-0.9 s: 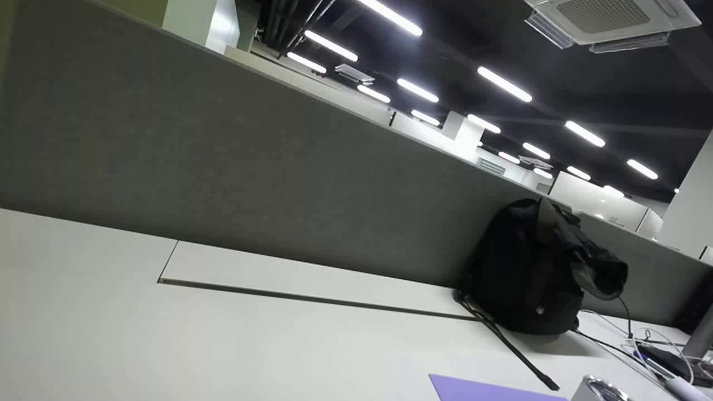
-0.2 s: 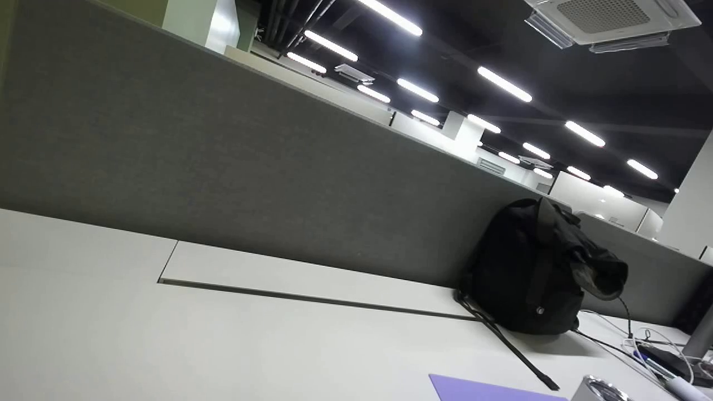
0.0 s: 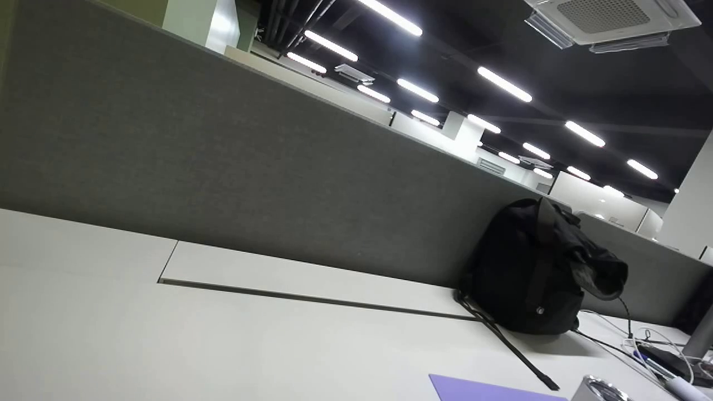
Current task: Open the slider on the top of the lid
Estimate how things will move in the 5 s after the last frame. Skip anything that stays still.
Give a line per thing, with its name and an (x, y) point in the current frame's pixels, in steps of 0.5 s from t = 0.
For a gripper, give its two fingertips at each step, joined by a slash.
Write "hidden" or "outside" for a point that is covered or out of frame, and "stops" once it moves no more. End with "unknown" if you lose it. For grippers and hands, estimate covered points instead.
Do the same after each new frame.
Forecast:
black robot gripper: outside (671, 286)/(675, 277) (662, 324)/(666, 314) (655, 342)/(659, 332) (649, 351)/(653, 341) (631, 372)/(635, 360) (615, 393)/(619, 383) (608, 400)/(613, 394) (613, 400)/(615, 400) stops

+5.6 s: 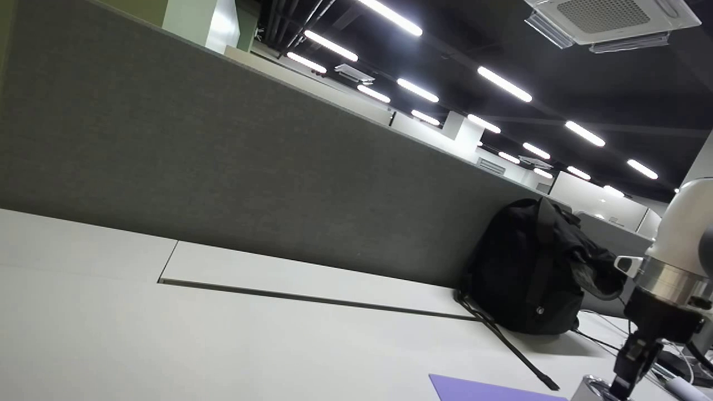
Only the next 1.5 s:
black robot gripper: (615, 400)/(617, 397) (608, 400)/(610, 397) (605, 399)/(607, 397) (606, 370)/(609, 367)

